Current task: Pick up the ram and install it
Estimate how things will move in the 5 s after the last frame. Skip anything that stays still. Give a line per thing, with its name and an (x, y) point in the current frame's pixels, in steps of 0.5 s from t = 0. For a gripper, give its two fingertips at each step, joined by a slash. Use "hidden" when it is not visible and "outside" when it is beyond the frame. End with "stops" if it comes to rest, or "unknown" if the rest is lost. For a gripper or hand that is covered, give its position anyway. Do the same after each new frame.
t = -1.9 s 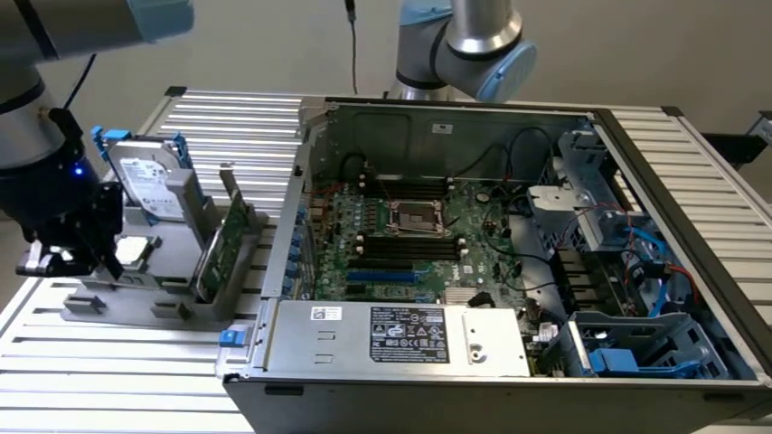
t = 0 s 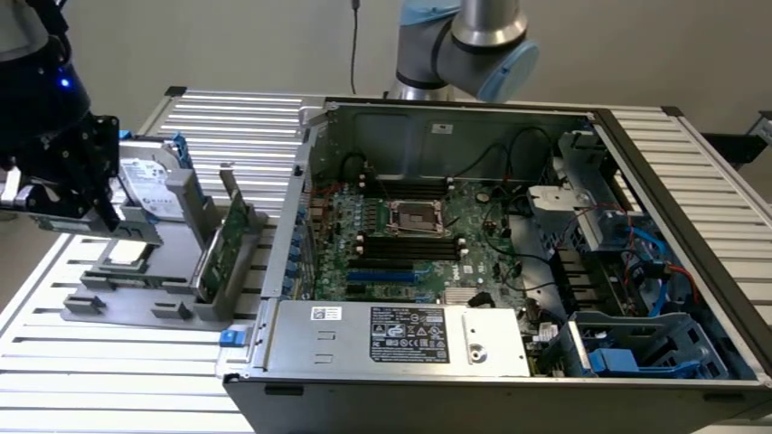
green RAM stick: (96, 227) (111, 216) (125, 204) (144, 196) (165, 193) (187, 188) (212, 183) (234, 178) (256, 174) (280, 169) (305, 165)
gripper: (108, 224)/(106, 227) (120, 210)/(118, 213) (139, 202)/(137, 205) (161, 196)/(159, 199) (182, 191)/(181, 194) (205, 186)/(203, 189) (227, 181)/(225, 184) (250, 176)/(249, 179) (274, 171)/(273, 174) (298, 167)/(297, 170) (323, 163)/(322, 166)

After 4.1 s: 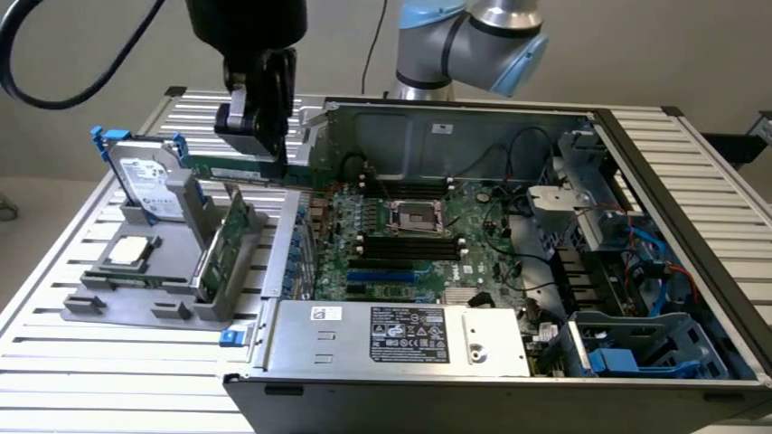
green RAM stick: (261, 172) (285, 168) (310, 165) (337, 163) (347, 159) (364, 156) (384, 153) (397, 155) (403, 158) (406, 162) (409, 165)
gripper: (279, 170)/(278, 173) (303, 166)/(302, 169) (328, 162)/(327, 165) (351, 160)/(351, 163) (363, 157)/(363, 160) (379, 152)/(378, 155) (396, 150)/(396, 152) (411, 151)/(411, 154) (417, 155)/(417, 158) (419, 160)/(419, 162) (423, 162)/(423, 165)

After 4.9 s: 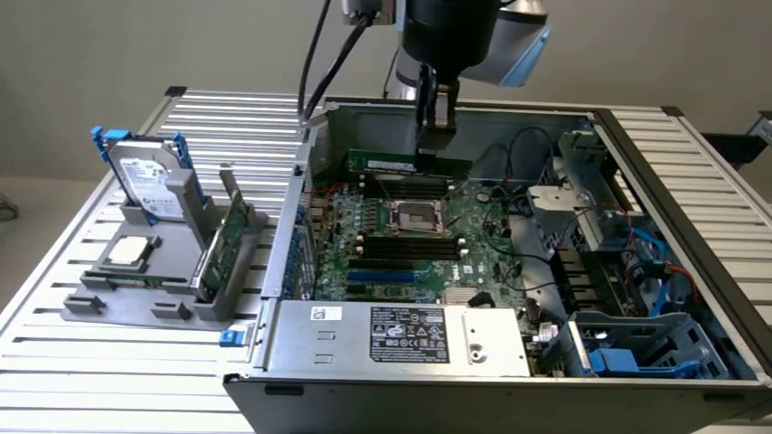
green RAM stick: (409, 165) (411, 167) (413, 169) (413, 171) (415, 174) (417, 176) (420, 178) (422, 180) (425, 181) stops
gripper: (422, 162)/(423, 164) (425, 164)/(425, 166) (426, 165)/(426, 168) (426, 168)/(427, 170) (426, 171)/(427, 173) (427, 173)/(427, 175) (430, 174)/(430, 176) (434, 175)/(435, 178) stops

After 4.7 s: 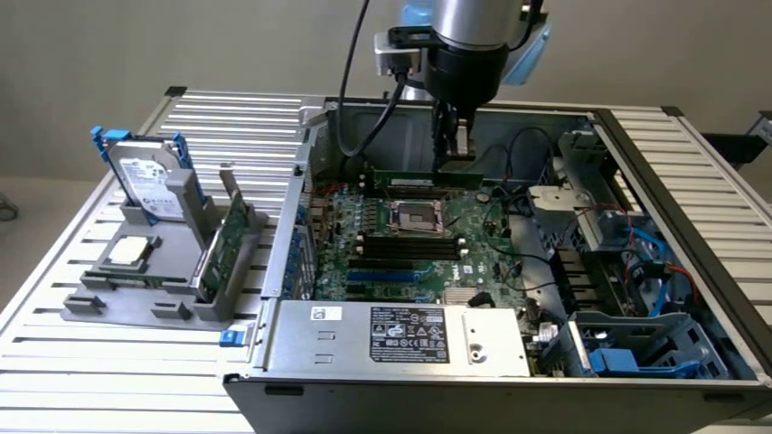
green RAM stick: (428, 182) (428, 182) (427, 182) (427, 182) (426, 183) (422, 190) (417, 197) (414, 203) (412, 210) (412, 215) (411, 221)
gripper: (439, 178)/(440, 180) (438, 178)/(438, 180) (438, 178)/(438, 181) (438, 178)/(438, 181) (438, 178)/(438, 181) (434, 185)/(435, 188) (429, 193)/(429, 196) (425, 200)/(425, 203) (423, 206)/(424, 209) (423, 212)/(423, 214) (422, 217)/(423, 220)

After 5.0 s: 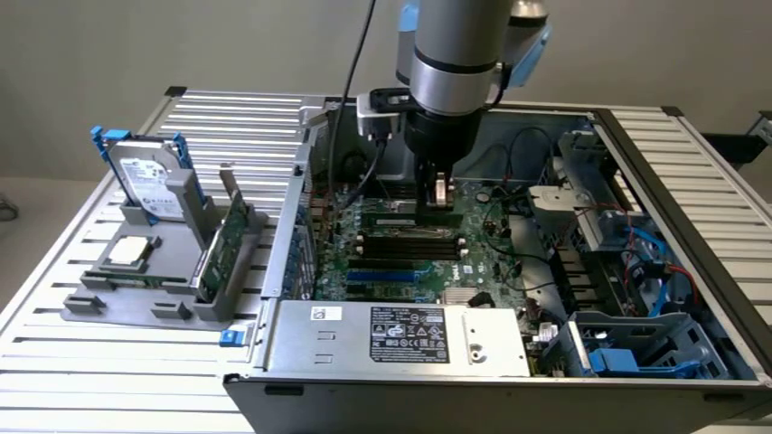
green RAM stick: (411, 221) (411, 224) (411, 228) (410, 232) (410, 235) (411, 237) (411, 239) stops
gripper: (422, 217)/(423, 220) (422, 222)/(422, 225) (422, 227)/(422, 229) (421, 230)/(422, 232) (422, 232)/(422, 234) (422, 234)/(422, 237) (422, 237)/(422, 239) stops

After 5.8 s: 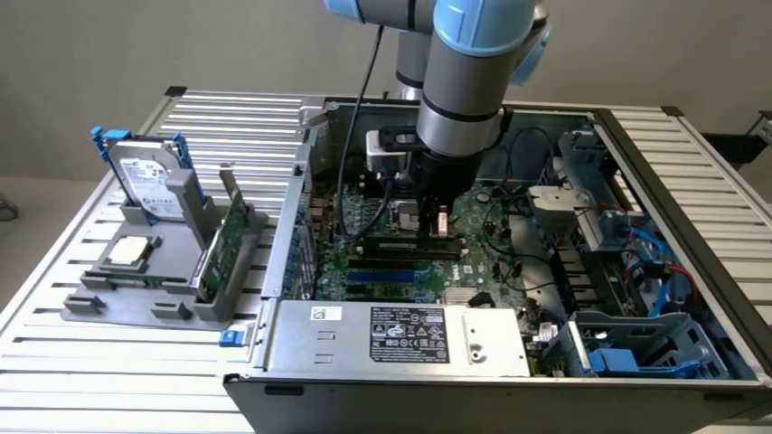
gripper: (423, 242)/(424, 245) (423, 243)/(424, 245) (423, 244)/(423, 246) (423, 244)/(423, 247) (423, 245)/(423, 248) (422, 242)/(424, 252) (421, 232)/(425, 253) (421, 222)/(424, 243) (418, 219)/(420, 234) (412, 225)/(412, 227) (411, 225)/(411, 226)

